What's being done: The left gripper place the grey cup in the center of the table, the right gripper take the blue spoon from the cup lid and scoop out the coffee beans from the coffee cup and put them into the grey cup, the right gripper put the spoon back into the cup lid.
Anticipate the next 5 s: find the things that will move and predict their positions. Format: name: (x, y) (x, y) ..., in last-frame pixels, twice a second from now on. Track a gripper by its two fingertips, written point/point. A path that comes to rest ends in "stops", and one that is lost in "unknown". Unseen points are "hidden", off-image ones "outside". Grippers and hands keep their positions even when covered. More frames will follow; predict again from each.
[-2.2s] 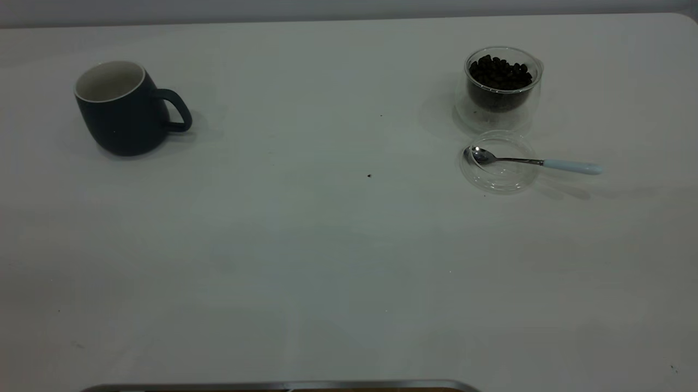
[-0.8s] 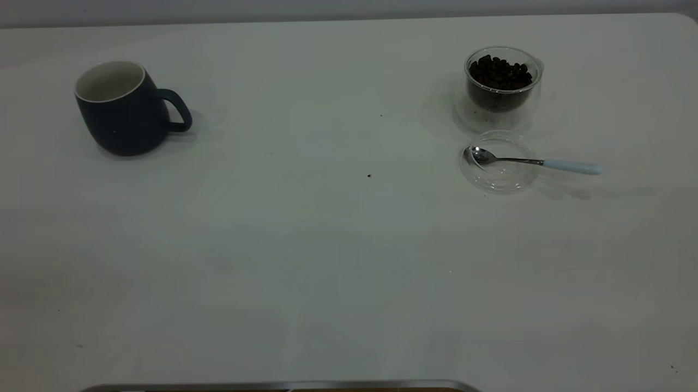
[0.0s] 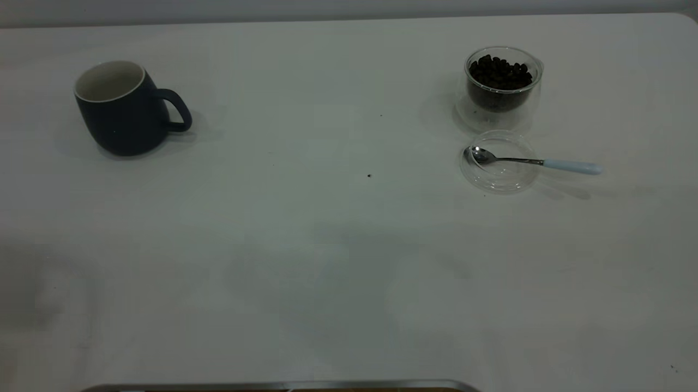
dark grey mug: (130, 108) (130, 108) (130, 107) (131, 107) (165, 107) (249, 110) (322, 113) stops
robot's left gripper: outside outside outside (47, 74)/(47, 107) (116, 82)/(109, 116) (209, 78)/(202, 113) (274, 70)/(269, 108) outside outside outside outside

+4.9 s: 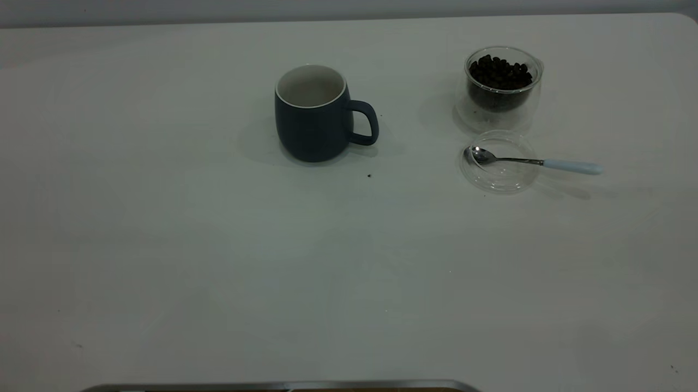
robot's right gripper: outside outside outside outside outside outside outside outside outside outside (636, 24)/(675, 64)

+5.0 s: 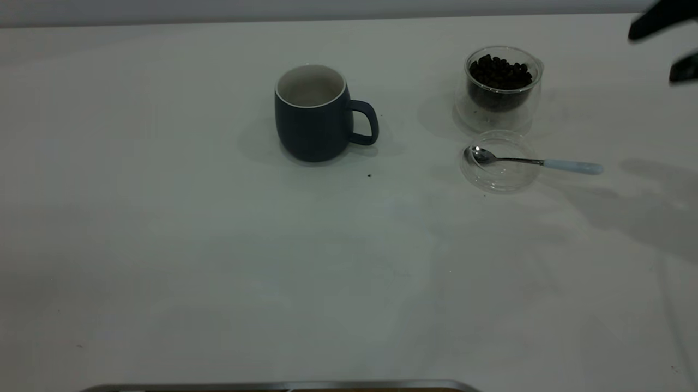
blue-handled spoon: (534, 162) (534, 162) (534, 162) (534, 162) (534, 162) (534, 160) (539, 149) (545, 134) (551, 118) (557, 98) (563, 75)
robot's right gripper: (637, 34)/(675, 74) (600, 111)/(630, 150) (590, 143)/(612, 182) (569, 153)/(587, 191) (560, 146)/(576, 183) (561, 148)/(574, 178) (564, 156)/(569, 166) (571, 148)/(575, 155) (590, 130)/(594, 138) (603, 60)/(607, 68) (615, 48)/(621, 53)

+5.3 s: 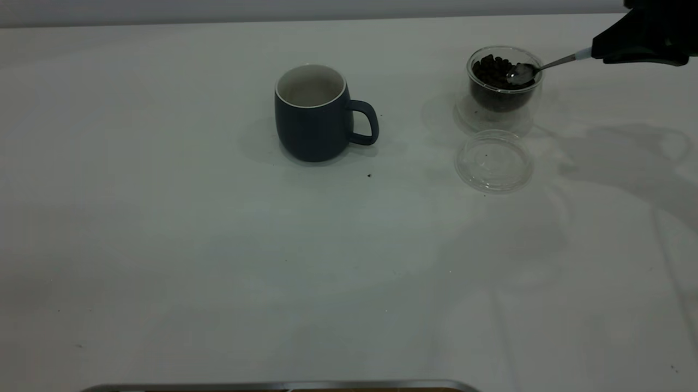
blue-handled spoon: (566, 60) (547, 72) (554, 62) (558, 64) (565, 47) (536, 45) (461, 52) (398, 51) (381, 59) (417, 56) (478, 48)
robot's right gripper: (598, 50)/(605, 54) (574, 67)/(579, 71) (583, 55)/(588, 61) (587, 62)/(590, 70) (606, 45)/(608, 53) (595, 43)/(595, 52) (506, 56)/(507, 64) (428, 45)/(431, 53) (414, 52)/(419, 57) (412, 50)/(417, 50) (514, 31)/(520, 38)

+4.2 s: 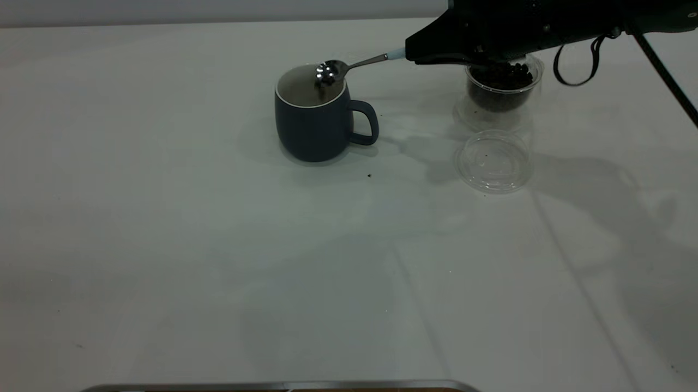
blue-handled spoon: (375, 61) (437, 54) (488, 57) (506, 97) (525, 137) (523, 149) (521, 152) (523, 158) stops
robot's right gripper: (413, 50)/(418, 53) (421, 37)/(426, 39) (561, 63)/(566, 71) (598, 122)/(602, 130) (573, 141)/(576, 149) (557, 144)/(560, 151) (551, 131)/(565, 162) (596, 138)/(631, 171) outside outside outside

